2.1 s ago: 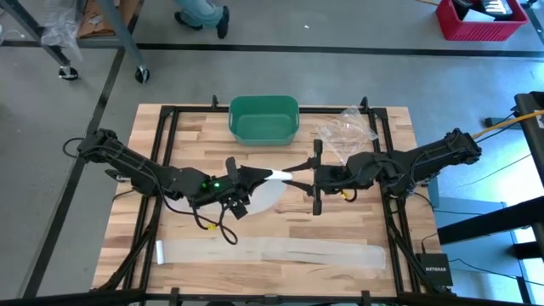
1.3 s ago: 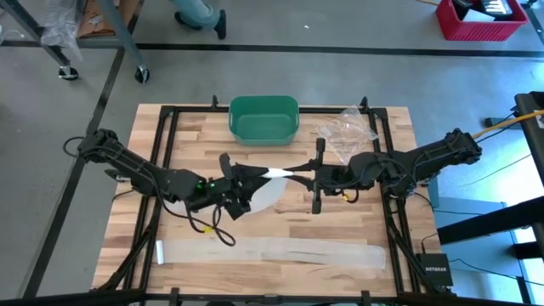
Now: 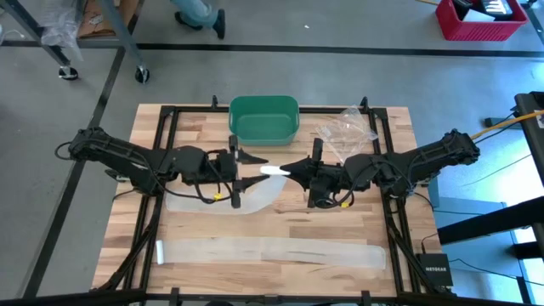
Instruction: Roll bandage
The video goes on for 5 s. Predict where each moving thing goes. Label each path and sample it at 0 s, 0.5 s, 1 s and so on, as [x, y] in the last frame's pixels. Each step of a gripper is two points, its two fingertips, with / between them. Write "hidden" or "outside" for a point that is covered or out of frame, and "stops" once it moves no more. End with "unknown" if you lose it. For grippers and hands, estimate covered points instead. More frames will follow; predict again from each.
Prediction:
white gauze bandage: [253, 192] [254, 184] [254, 175] [255, 167] [264, 181] [271, 195] stops
robot's left gripper: [269, 164]/[270, 177] [270, 171]/[270, 176] [267, 167]/[267, 170] [269, 131]/[270, 134] [269, 137]/[270, 140] [279, 182]/[279, 185] [278, 180]/[278, 183] [279, 181]/[279, 184] [279, 181]/[279, 184] [279, 182]/[279, 186] [265, 164]/[268, 181]
robot's right gripper: [280, 172]/[280, 170] [280, 172]/[280, 170] [296, 179]/[298, 166] [323, 175]/[324, 160] [322, 173]/[324, 157] [302, 186]/[303, 170] [299, 197]/[298, 181] [293, 196]/[293, 180] [292, 187]/[293, 180] [293, 184]/[293, 181] [293, 178]/[293, 176]

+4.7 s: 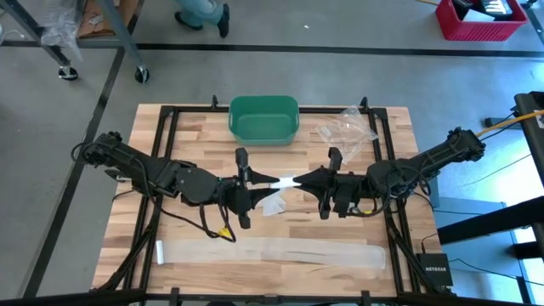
robot's left gripper: [279, 181]/[279, 188] [266, 161]/[269, 177] [271, 164]/[273, 181] [270, 161]/[273, 177] [275, 163]/[277, 179] [280, 164]/[282, 181] [282, 167]/[283, 178] [282, 171]/[283, 175] [279, 168]/[279, 172] stops
robot's right gripper: [292, 183]/[293, 180] [292, 177]/[293, 176] [292, 176]/[292, 174] [292, 171]/[293, 170] [292, 174]/[292, 173] [292, 176]/[292, 174] [292, 175]/[292, 174] [291, 180]/[294, 168] [311, 179]/[313, 158] [307, 166]/[307, 146] [294, 175]/[293, 155]

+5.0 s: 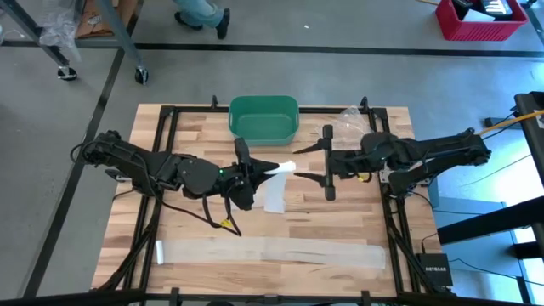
robot's left gripper: [278, 166]/[278, 169] [278, 166]/[278, 170] [278, 167]/[278, 170] [277, 166]/[278, 177] [263, 158]/[266, 175] [271, 169]/[271, 185] [275, 169]/[275, 186] [280, 170]/[280, 182] [281, 170]/[281, 175] [280, 166]/[280, 169] [291, 164]/[291, 165]
robot's right gripper: [294, 175]/[293, 155] [289, 178]/[288, 161] [285, 174]/[284, 165] [285, 169]/[285, 166] [290, 169]/[290, 167] [289, 175]/[289, 173] [288, 174]/[288, 172] [288, 172]/[288, 170] [287, 174]/[288, 170] [307, 177]/[310, 157] [307, 165]/[309, 146]

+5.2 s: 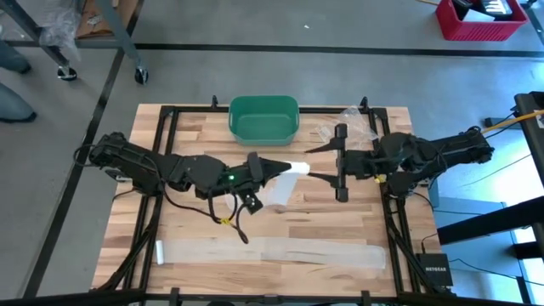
white gauze bandage: [279, 186] [280, 184] [280, 185] [280, 182] [280, 183] [279, 184] [278, 184] [276, 184] [274, 186] [268, 192] [268, 192]
robot's left gripper: [291, 163]/[290, 164] [290, 161]/[290, 163] [289, 169]/[289, 170] [286, 160]/[286, 162] [286, 164]/[286, 166] [287, 167]/[286, 169] [286, 165]/[285, 167] [279, 158]/[280, 165] [270, 155]/[272, 169] [269, 163]/[270, 176] [269, 165]/[271, 178]
robot's right gripper: [304, 175]/[304, 155] [300, 169]/[301, 150] [298, 165]/[298, 164] [303, 165]/[304, 155] [311, 178]/[308, 158] [295, 177]/[293, 157] [293, 172]/[292, 161] [293, 165]/[293, 162] [288, 165]/[288, 163] [285, 171]/[285, 169] [283, 177]/[283, 174]

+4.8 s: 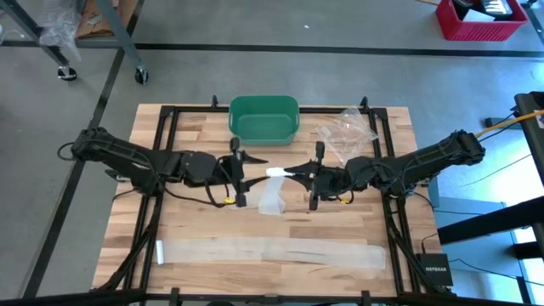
robot's left gripper: [268, 165]/[270, 178] [270, 165]/[271, 179] [270, 166]/[271, 178] [275, 174]/[275, 179] [273, 174]/[274, 178] [275, 169]/[275, 171] [271, 182]/[272, 184] [271, 179]/[271, 181] [262, 184]/[263, 186] [267, 182]/[268, 184] [267, 180]/[267, 183]
robot's right gripper: [284, 174]/[284, 171] [280, 175]/[281, 172] [280, 176]/[280, 173] [280, 177]/[280, 173] [294, 181]/[296, 166] [305, 181]/[307, 165] [288, 187]/[285, 172] [283, 186]/[282, 182] [278, 188]/[278, 187] [281, 187]/[280, 176] [294, 187]/[291, 170]

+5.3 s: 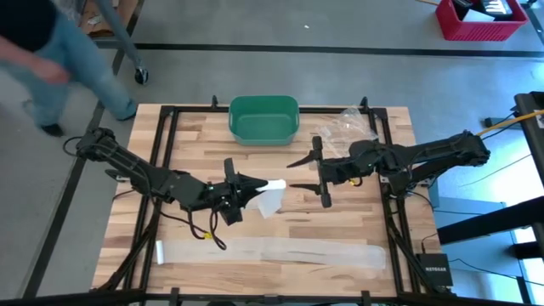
robot's left gripper: [268, 184]/[268, 187] [268, 183]/[268, 186] [271, 186]/[271, 189] [271, 187]/[271, 190] [268, 184]/[269, 196] [262, 171]/[265, 186] [267, 178]/[267, 193] [270, 179]/[270, 193] [271, 180]/[271, 188] [271, 184]/[270, 188] [277, 174]/[277, 177]
robot's right gripper: [289, 186]/[286, 168] [287, 191]/[283, 173] [278, 192]/[277, 178] [278, 190]/[277, 185] [278, 189]/[277, 186] [277, 183]/[277, 180] [277, 182]/[277, 178] [277, 182]/[277, 178] [277, 182]/[277, 178] [282, 186]/[283, 169] [294, 184]/[293, 166]

